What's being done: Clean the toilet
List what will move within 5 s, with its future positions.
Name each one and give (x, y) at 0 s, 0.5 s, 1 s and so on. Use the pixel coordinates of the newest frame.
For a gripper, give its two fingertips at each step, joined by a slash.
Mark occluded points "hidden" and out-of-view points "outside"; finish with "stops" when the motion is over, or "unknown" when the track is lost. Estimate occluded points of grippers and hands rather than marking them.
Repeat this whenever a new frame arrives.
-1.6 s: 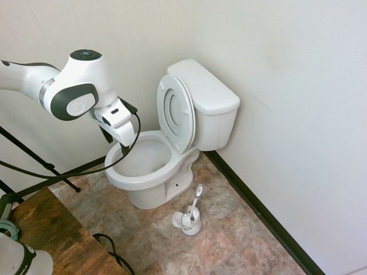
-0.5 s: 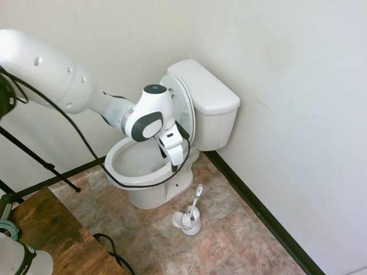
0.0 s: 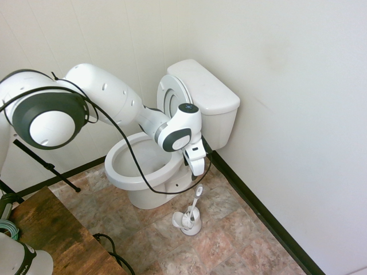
robot gripper: (194, 180)/(187, 166) (196, 187)/(191, 172) (198, 194)/(195, 179) (198, 197)/(196, 183) (198, 198)/(197, 184) (199, 198)/(198, 184) (200, 195)/(199, 188) (200, 193)/(199, 190) (201, 193)/(199, 190) (198, 195)/(197, 191) (190, 193)/(189, 190)

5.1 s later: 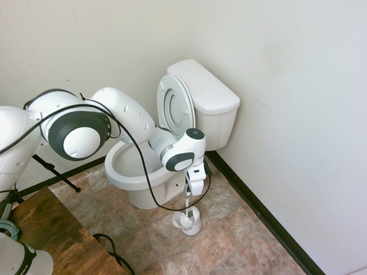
white toilet brush: (187, 207) (180, 185) (172, 164) (165, 143) (152, 128) (139, 129) (141, 134) (146, 141) (146, 141) (143, 140) (137, 142)
robot gripper: (189, 193)/(188, 190) (179, 170)/(178, 167) (169, 147)/(167, 144) (158, 124)/(156, 122) (143, 108)/(140, 106) (130, 111)/(128, 109) (133, 116)/(130, 114) (137, 123)/(135, 121) (137, 123)/(135, 121) (134, 123)/(132, 120) (126, 126)/(124, 124)

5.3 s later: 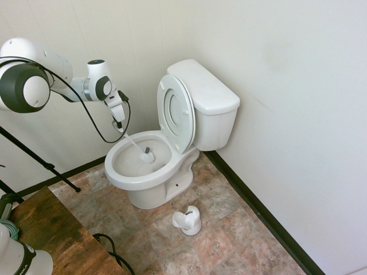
white toilet brush: (134, 143) (128, 153) (140, 159) (150, 154) (153, 147) (148, 140) (142, 136) (140, 126) (157, 139) (171, 159) (174, 175)
robot gripper: (120, 128)/(118, 126) (116, 137)/(113, 135) (130, 144)/(128, 142) (145, 139)/(143, 136) (148, 130)/(147, 127) (142, 123)/(140, 121) (136, 118)/(134, 115) (134, 104)/(131, 102) (151, 115)/(149, 112) (168, 138)/(166, 135) (173, 155)/(171, 152)

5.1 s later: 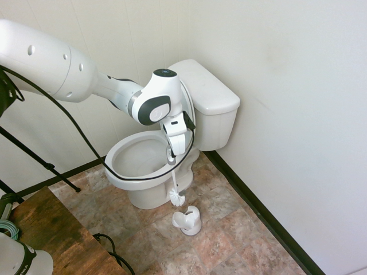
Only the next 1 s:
white toilet brush: (174, 178) (178, 187) (180, 197)
robot gripper: (174, 158)/(172, 155) (179, 169)/(177, 166) (183, 179)/(181, 176)

